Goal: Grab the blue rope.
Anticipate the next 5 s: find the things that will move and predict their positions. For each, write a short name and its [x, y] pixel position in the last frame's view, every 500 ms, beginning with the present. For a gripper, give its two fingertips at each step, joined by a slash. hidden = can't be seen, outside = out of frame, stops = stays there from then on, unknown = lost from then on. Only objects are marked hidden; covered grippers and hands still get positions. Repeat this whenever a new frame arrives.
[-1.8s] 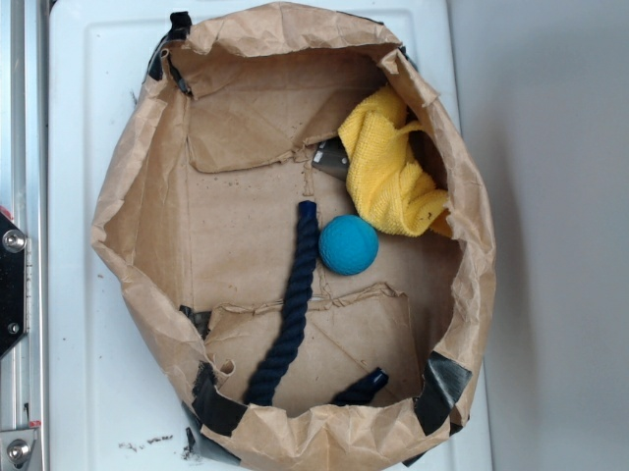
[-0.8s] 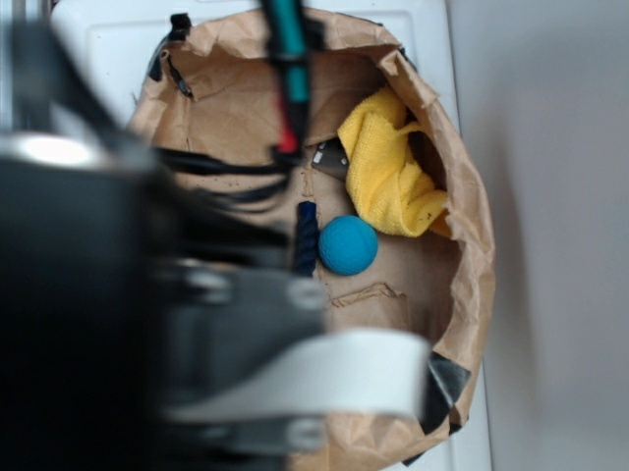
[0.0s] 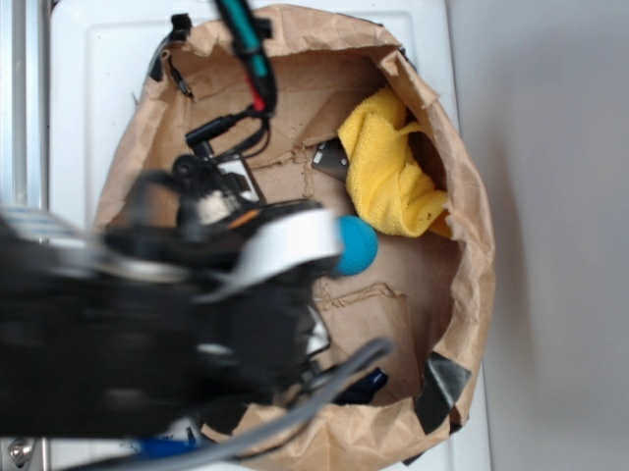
black robot gripper: [251, 211]/[300, 319] [272, 235]/[324, 341] [313, 258]/[363, 353] [300, 244]/[344, 334] [270, 245]/[309, 329] [272, 288]/[307, 361] [279, 313]/[299, 351] [261, 324]/[272, 344] [236, 337]/[246, 357] [227, 353]/[243, 386] [214, 329]/[255, 407]

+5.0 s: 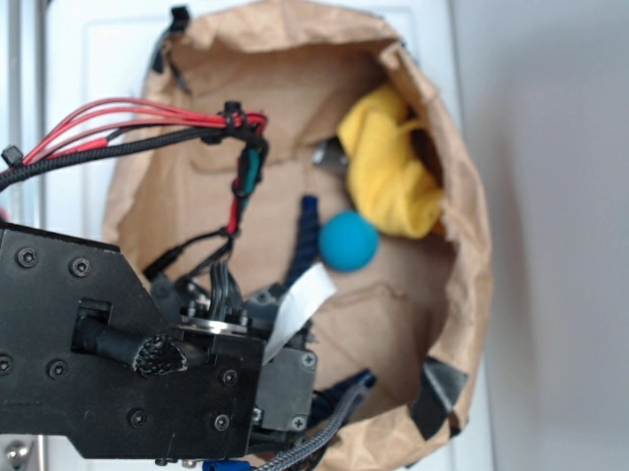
black robot gripper: [214, 329]/[255, 407] [236, 312]/[278, 391] [258, 296]/[300, 374] [270, 288]/[310, 366] [275, 286]/[313, 362] [285, 287]/[321, 358] [300, 300]/[323, 344] [307, 304]/[321, 329] [300, 282]/[322, 324] [279, 251]/[316, 325] [273, 247]/[313, 328]

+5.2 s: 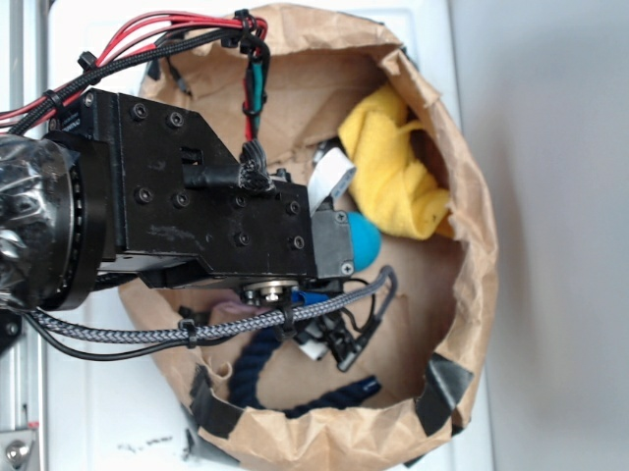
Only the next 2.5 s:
dark blue rope: [289, 320] [289, 320] [289, 320] [289, 318] [292, 304] [297, 285]
black robot gripper: [272, 247]/[312, 329] [284, 268]/[320, 341] [282, 277]/[311, 333] [289, 291]/[303, 315] [291, 279]/[305, 305] [293, 263]/[309, 292]

